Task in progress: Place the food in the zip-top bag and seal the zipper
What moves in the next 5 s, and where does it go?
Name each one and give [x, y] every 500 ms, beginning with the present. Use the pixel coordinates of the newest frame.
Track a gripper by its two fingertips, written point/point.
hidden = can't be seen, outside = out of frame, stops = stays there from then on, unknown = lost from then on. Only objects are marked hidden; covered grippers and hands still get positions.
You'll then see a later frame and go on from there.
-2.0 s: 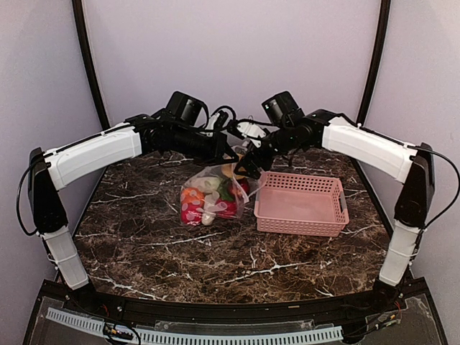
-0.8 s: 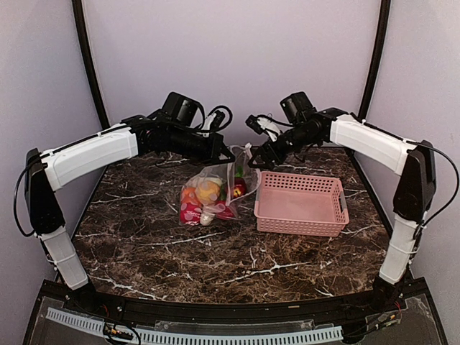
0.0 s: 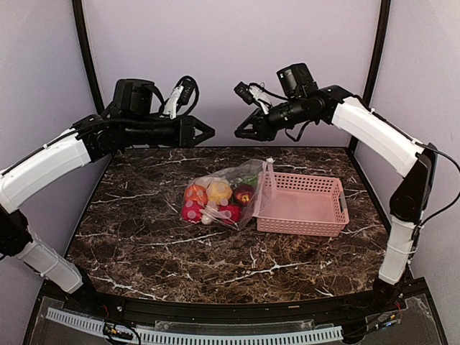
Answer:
clear zip-top bag: [229, 196] [229, 196] [229, 196] [224, 193] [233, 196] [238, 211] [239, 223] [239, 220] [239, 219] [239, 218] [238, 213]
yellow toy fruit: [219, 192] [219, 192] [219, 192] [208, 194] [224, 214] [224, 229] [216, 237] stops
dark red toy fruit: [244, 194] [244, 194] [244, 194] [229, 192] [228, 208] [237, 225] [243, 235] [241, 235] [241, 233] [241, 232] [243, 229]
green leafy toy vegetable: [244, 181] [244, 181] [244, 181] [230, 181] [232, 187] [224, 201] [215, 213] stops
robot's left gripper: [209, 134]/[214, 134] [203, 144]/[218, 146] [199, 151]/[216, 153] [186, 148]/[203, 153] [166, 130]/[183, 143] [200, 153]/[209, 170] [213, 167]/[213, 184] [201, 174]/[200, 190] [212, 177]/[212, 189] [216, 183]/[216, 187] [217, 182]/[217, 182]
robot's right gripper: [237, 134]/[240, 131] [277, 161]/[286, 154] [268, 182]/[275, 180] [251, 164]/[251, 164] [233, 153]/[233, 152] [224, 187]/[224, 186] [228, 200]/[228, 199] [229, 197]/[228, 196] [227, 194]/[226, 193] [226, 193]/[226, 192] [232, 177]/[226, 160]

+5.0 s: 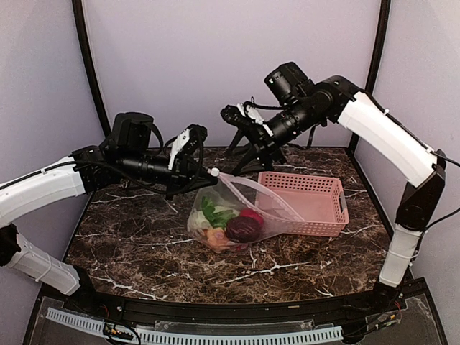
clear zip-top bag: [238, 212] [236, 206] [236, 205] [236, 206] [235, 206] [228, 202] [225, 201] [223, 197] [218, 186] [213, 163] [217, 222]
yellow toy fruit: [218, 237] [223, 236] [224, 236] [224, 236] [223, 234] [221, 229] [219, 227] [220, 224] [222, 214] [212, 182] [215, 208]
dark red toy fruit: [243, 229] [247, 220] [248, 218] [248, 218] [247, 218] [241, 210] [237, 208] [235, 204] [231, 194] [221, 170] hidden
green leafy toy vegetable: [218, 214] [218, 212] [218, 211] [218, 211] [217, 210] [210, 204] [206, 203] [205, 198] [202, 188] [197, 165] [204, 226]
robot's left gripper: [217, 181]/[217, 181] [219, 172]/[220, 173] [219, 172]/[220, 172] [219, 171]/[219, 171] [217, 172]/[218, 172] [201, 165]/[202, 166] [194, 165]/[194, 165] [193, 164]/[193, 165] [187, 154]/[187, 154] [176, 142]/[176, 142] [154, 166]/[162, 185]
robot's right gripper: [233, 175]/[226, 158] [220, 156]/[219, 146] [217, 163]/[216, 154] [217, 166]/[216, 164] [221, 169]/[221, 167] [255, 171]/[255, 169] [280, 176]/[280, 174] [285, 177]/[285, 175] [270, 154]/[270, 153] [260, 144]/[260, 143] [269, 219]/[264, 205]

